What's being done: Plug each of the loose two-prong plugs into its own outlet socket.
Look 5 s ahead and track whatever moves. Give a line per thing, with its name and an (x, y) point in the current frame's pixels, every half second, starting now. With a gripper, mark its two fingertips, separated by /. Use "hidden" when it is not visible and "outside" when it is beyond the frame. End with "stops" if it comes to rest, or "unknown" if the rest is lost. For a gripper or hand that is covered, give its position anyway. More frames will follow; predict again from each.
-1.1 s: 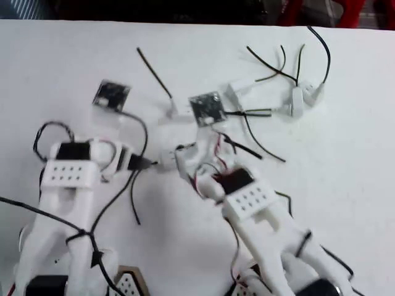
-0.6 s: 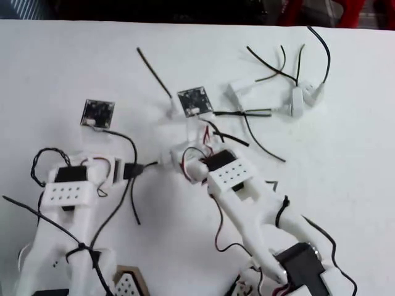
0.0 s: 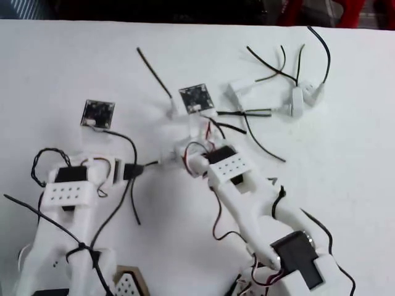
white outlet socket with black cord: (174, 158) (174, 160) (173, 161) (184, 153) (220, 122) stops
left gripper: (144, 167)/(143, 171) (145, 170)/(144, 173) (145, 171)/(143, 175) (144, 171)/(143, 175) (143, 170)/(142, 174) (138, 167)/(137, 172) (133, 170)/(130, 173) (128, 175)/(123, 174) (130, 183)/(125, 181) (134, 195)/(128, 192) (134, 195)/(128, 193)
right gripper: (179, 154)/(189, 149) (179, 155)/(189, 150) (177, 156)/(186, 148) (186, 149)/(196, 141) (224, 120)/(236, 115) (227, 119)/(242, 114) (231, 147)/(244, 143) (235, 183)/(246, 179) (237, 191)/(246, 189) (238, 207)/(247, 204) (238, 207)/(247, 204)

